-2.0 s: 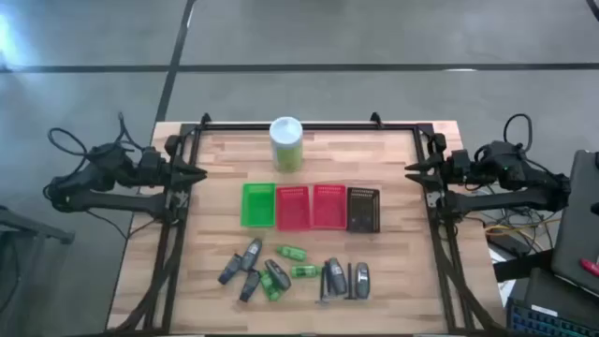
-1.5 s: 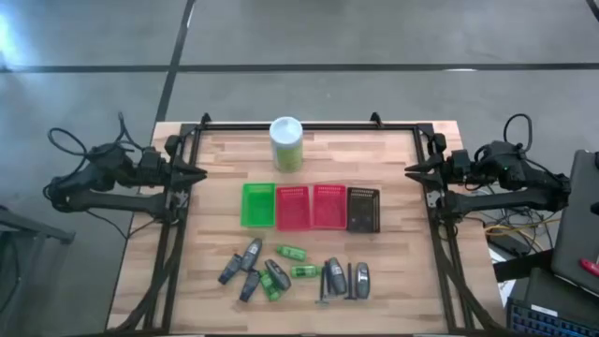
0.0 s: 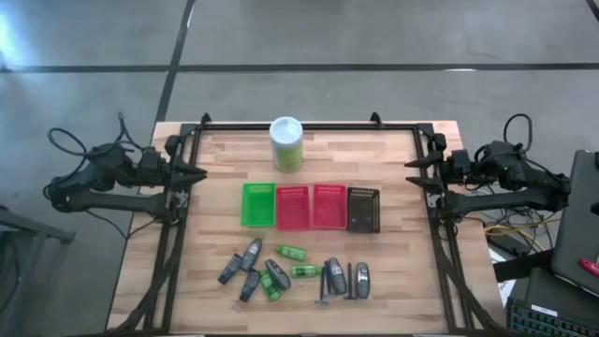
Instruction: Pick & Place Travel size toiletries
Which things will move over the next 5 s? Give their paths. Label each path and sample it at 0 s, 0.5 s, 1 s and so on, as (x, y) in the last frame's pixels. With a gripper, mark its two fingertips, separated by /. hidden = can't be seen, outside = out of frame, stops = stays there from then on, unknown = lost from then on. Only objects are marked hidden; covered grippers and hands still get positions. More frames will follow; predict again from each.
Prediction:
robot's left gripper: (221, 176)/(221, 180) (221, 177)/(221, 180) (220, 173)/(219, 176) (206, 156)/(205, 159) (244, 170)/(244, 172) (252, 218)/(252, 218) (227, 249)/(227, 250) (229, 258)/(230, 261) (244, 255)/(245, 256) (244, 255)/(250, 258) (237, 255)/(247, 260)
robot's right gripper: (403, 178)/(401, 167) (401, 174)/(399, 162) (381, 176)/(378, 170) (354, 178)/(353, 175) (332, 189)/(335, 181) (315, 204)/(320, 195) (305, 210)/(310, 199) (307, 217)/(314, 203) (309, 221)/(315, 208) (309, 228)/(315, 211) (295, 236)/(304, 219)

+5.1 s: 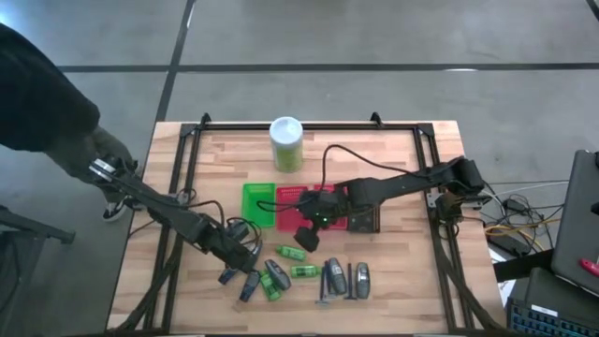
gray deodorant stick: (252, 254) (252, 254) (252, 254) (252, 254) (252, 254) (252, 254) (252, 253) (253, 249) (251, 221) (257, 208) (259, 206)
robot's left gripper: (240, 256)/(249, 262) (243, 248)/(255, 256) (242, 251)/(257, 260) (244, 253)/(259, 263) (243, 253)/(257, 263) (245, 252)/(256, 261) (247, 252)/(257, 259) (246, 248)/(256, 256) (247, 211)/(258, 218) (250, 198)/(261, 202) (252, 201)/(263, 204)
robot's right gripper: (295, 236)/(304, 220) (295, 237)/(304, 221) (294, 237)/(303, 221) (295, 237)/(303, 220) (295, 236)/(302, 220) (295, 237)/(303, 219) (295, 236)/(302, 220) (296, 237)/(303, 219) (302, 230)/(309, 211) (304, 225)/(313, 206) (304, 223)/(313, 205)

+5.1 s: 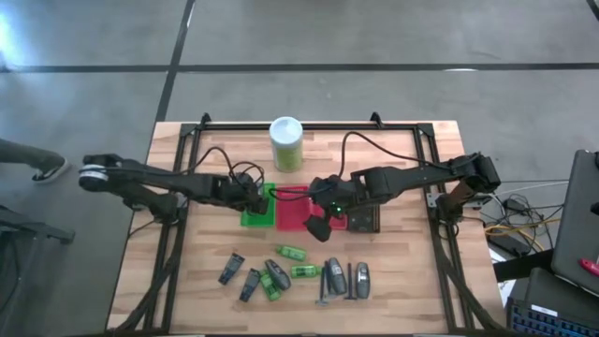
robot's left gripper: (252, 201)/(263, 204) (257, 200)/(270, 203) (267, 196)/(278, 201) (267, 200)/(277, 207) (267, 203)/(276, 212) (267, 204)/(275, 214) stops
robot's right gripper: (304, 223)/(313, 205) (305, 223)/(314, 204) (331, 225)/(341, 206) (349, 249)/(365, 235) (339, 265)/(357, 258) (336, 271)/(348, 268) (343, 274)/(349, 273) (347, 279)/(361, 274) (356, 280)/(372, 276) (353, 288)/(369, 286) (354, 285)/(371, 282)

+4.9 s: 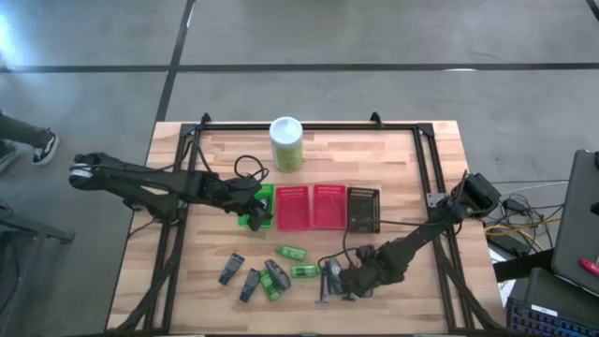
gray deodorant stick: (364, 280) (363, 280) (363, 280) (362, 279) hidden (331, 236) (316, 218) stops
robot's left gripper: (264, 206)/(272, 216) (264, 206)/(272, 216) (264, 206)/(272, 216) (264, 206)/(273, 216) (280, 214)/(283, 223) (289, 203)/(286, 219) (291, 194)/(288, 213) (301, 207)/(295, 224) (315, 214)/(308, 230) (317, 217)/(314, 225) (317, 219)/(314, 226)
robot's right gripper: (355, 286)/(372, 283) (355, 286)/(369, 283) (356, 287)/(367, 283) (354, 281)/(363, 274) (338, 253)/(344, 242) (323, 236)/(326, 224) (322, 232)/(323, 220) (321, 234)/(321, 222) (321, 236)/(322, 224) stops

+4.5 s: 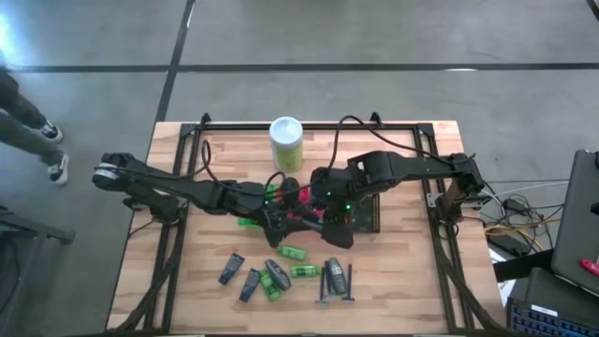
gray deodorant stick: (315, 223) (315, 220) (315, 217) (305, 201) (262, 168) (242, 185) (246, 208) (247, 207) stops
robot's left gripper: (317, 217)/(314, 225) (317, 219)/(314, 226) (315, 220)/(312, 226) (299, 193)/(297, 200) (255, 166)/(258, 173) (236, 184)/(241, 190) (239, 197)/(243, 202) (241, 199)/(246, 208) (247, 210)/(252, 222) (254, 208)/(258, 222) (256, 221)/(257, 236)
robot's right gripper: (323, 238)/(323, 226) (324, 239)/(324, 224) (325, 239)/(326, 222) (335, 217)/(339, 195) (335, 194)/(343, 173) (335, 192)/(345, 171) (335, 189)/(344, 170) (334, 191)/(345, 171) (335, 192)/(345, 171) (335, 196)/(345, 174) (337, 210)/(346, 189)

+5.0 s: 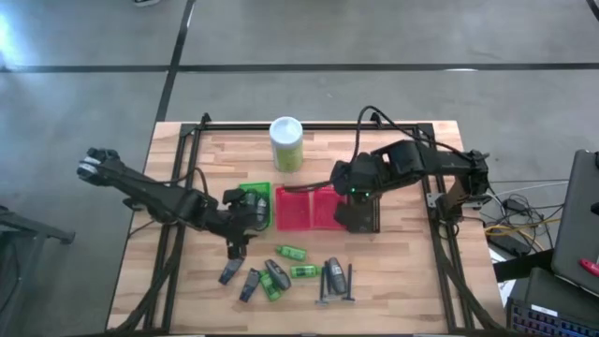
gray deodorant stick: (278, 274) (278, 274) (278, 274) (278, 274) (278, 274) (278, 274) (278, 274) (279, 274) (274, 257) (268, 236) (262, 214)
robot's left gripper: (256, 221)/(257, 236) (262, 255)/(255, 270) (273, 263)/(265, 275) (276, 261)/(268, 272) (277, 257)/(270, 268) (279, 256)/(273, 268) (282, 269)/(273, 281) (284, 270)/(274, 282) (284, 268)/(276, 278) (285, 256)/(278, 268) (257, 209)/(263, 221)
robot's right gripper: (337, 210)/(346, 189) (339, 246)/(346, 224) (345, 262)/(352, 241) (346, 244)/(353, 219) (354, 240)/(360, 224) (376, 246)/(376, 232) (381, 241)/(380, 229) (381, 243)/(380, 227) (381, 244)/(380, 226) (382, 245)/(380, 225) (375, 231)/(376, 213)

